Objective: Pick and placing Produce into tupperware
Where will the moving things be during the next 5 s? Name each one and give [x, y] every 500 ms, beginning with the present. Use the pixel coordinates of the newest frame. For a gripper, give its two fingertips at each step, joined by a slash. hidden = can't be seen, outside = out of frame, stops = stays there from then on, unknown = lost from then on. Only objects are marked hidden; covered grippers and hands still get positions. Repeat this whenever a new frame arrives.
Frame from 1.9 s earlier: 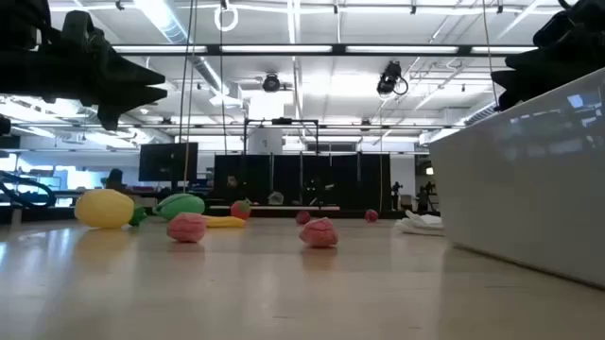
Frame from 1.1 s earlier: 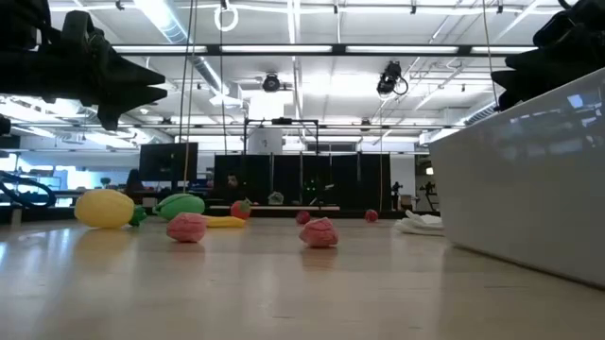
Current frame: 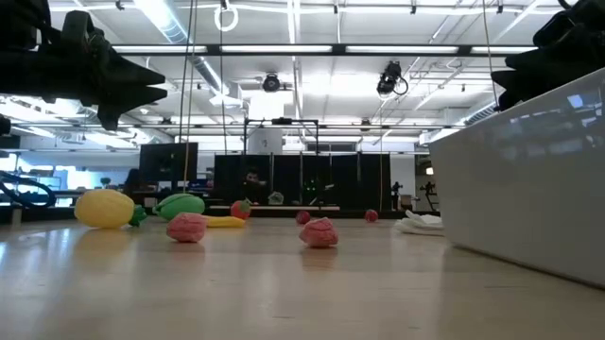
robot's left gripper: [167, 96]/[166, 83] [164, 71]/[165, 59] [164, 58]/[165, 51] [182, 60]/[184, 58] [178, 93]/[182, 93] [184, 82]/[188, 82] [185, 81]/[189, 81] [183, 85]/[187, 85] stops
robot's right gripper: [508, 62]/[494, 76] [501, 38]/[487, 50] outside/[496, 4] [460, 54]/[457, 64] [476, 123]/[479, 124] [509, 159]/[514, 159] [515, 177]/[521, 173] [532, 196]/[535, 186] [548, 207]/[550, 196] [542, 213]/[544, 202] [535, 213]/[538, 202]

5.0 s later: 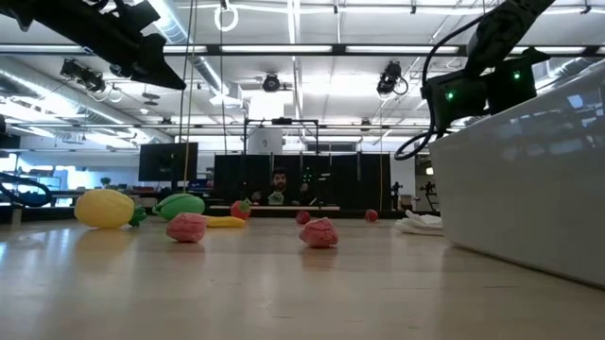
red toy tomato: hidden hidden hidden hidden [452, 128] [466, 116] hidden hidden hidden hidden hidden
robot's left gripper: [182, 87]/[186, 87] [182, 87]/[186, 87] [182, 87]/[186, 87] [181, 88]/[185, 88] [179, 93]/[182, 94] [177, 95]/[181, 96] [181, 88]/[185, 88] [187, 76]/[190, 76] [187, 74]/[191, 74] [187, 75]/[191, 75] [185, 83]/[188, 84]
robot's right gripper: [535, 213]/[538, 202] [538, 212]/[540, 207] [507, 202]/[507, 202] [440, 174]/[440, 174] [440, 106]/[440, 106] [454, 88]/[454, 88] [444, 112]/[444, 112] [441, 124]/[443, 128] [439, 129]/[443, 137] [399, 99]/[401, 103] [383, 120]/[387, 123]

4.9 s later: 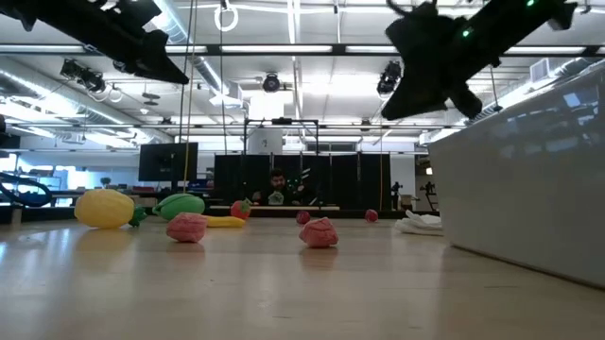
red toy strawberry: [241, 211] [241, 211] [241, 211] [241, 211] [241, 211] [241, 211] [241, 211] [241, 211] [240, 211] [271, 198] [340, 140]
robot's left gripper: [185, 82]/[189, 82] [197, 90]/[200, 90] [244, 125]/[245, 129] [253, 145]/[252, 149] [247, 143]/[248, 151] [239, 182]/[236, 192] [265, 197]/[263, 208] [251, 207]/[247, 217] [251, 204]/[250, 210] [276, 198]/[276, 198] [357, 109]/[357, 109]
robot's right gripper: [384, 113]/[388, 116] [380, 123]/[384, 126] [382, 99]/[385, 102] [390, 66]/[392, 70] [389, 66]/[392, 70] [389, 69]/[391, 72] [390, 72]/[393, 75] [400, 85]/[402, 89] [402, 84]/[405, 87] stops

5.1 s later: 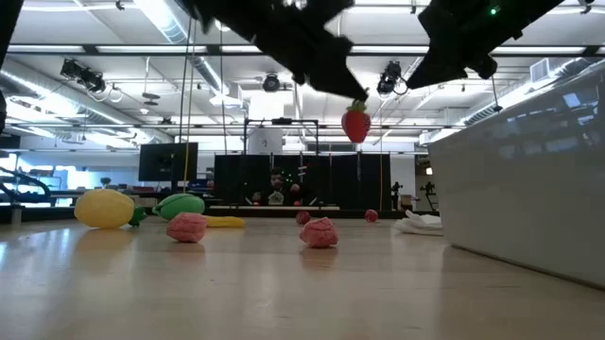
red toy strawberry: [356, 123] [413, 26] [483, 56] hidden hidden hidden hidden hidden hidden hidden hidden
robot's left gripper: [367, 95]/[367, 95] outside outside [580, 80]/[580, 80] [591, 113]/[595, 111] [560, 76]/[572, 71] [342, 122]/[338, 126] [295, 197]/[291, 203] [313, 194]/[307, 202] [309, 210]/[305, 218] [318, 211]/[315, 219]
robot's right gripper: [408, 85]/[410, 86] [433, 107]/[434, 107] stops

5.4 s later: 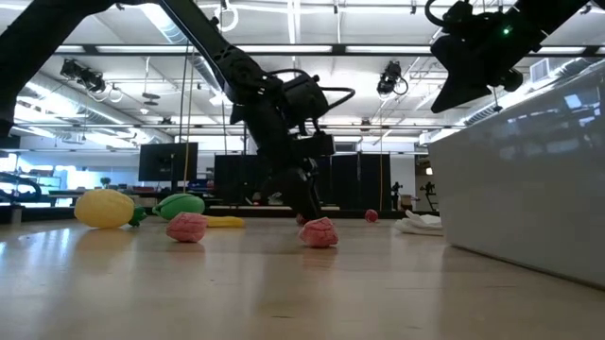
small dark red toy fruit: [303, 218] [331, 208] [393, 159] [441, 102] [454, 93] [459, 110] [474, 127] hidden hidden hidden hidden
robot's left gripper: [320, 223]/[317, 228] [357, 206]/[357, 206] [412, 159]/[412, 159] [524, 4]/[524, 4] [499, 57]/[499, 57] [511, 65]/[511, 65] [525, 99]/[525, 99] [512, 111]/[519, 107] [395, 93]/[402, 94] [353, 153]/[359, 149] [366, 119]/[371, 110]

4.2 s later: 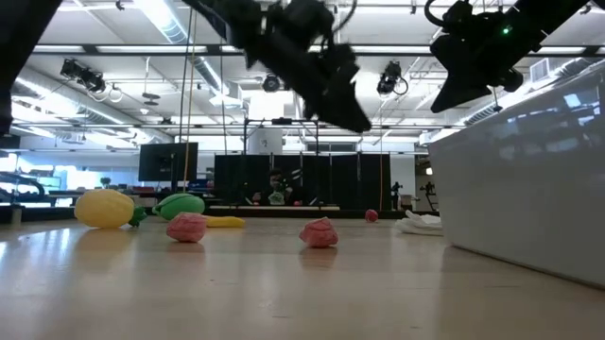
robot's left gripper: [361, 134]/[369, 130] [352, 148]/[357, 141] [373, 128]/[379, 121] [368, 187]/[374, 182] [371, 182]/[380, 173] [393, 178]/[401, 171] [324, 120]/[329, 113] outside outside stops
robot's right gripper: [433, 109]/[434, 110] [433, 109]/[434, 109] [433, 104]/[435, 104] [434, 105]/[435, 105] [433, 105]/[435, 105] [433, 106]/[434, 106] [434, 117]/[442, 119] [411, 120]/[423, 126] [372, 171]/[385, 177] [364, 192]/[377, 195] [366, 207]/[378, 207]

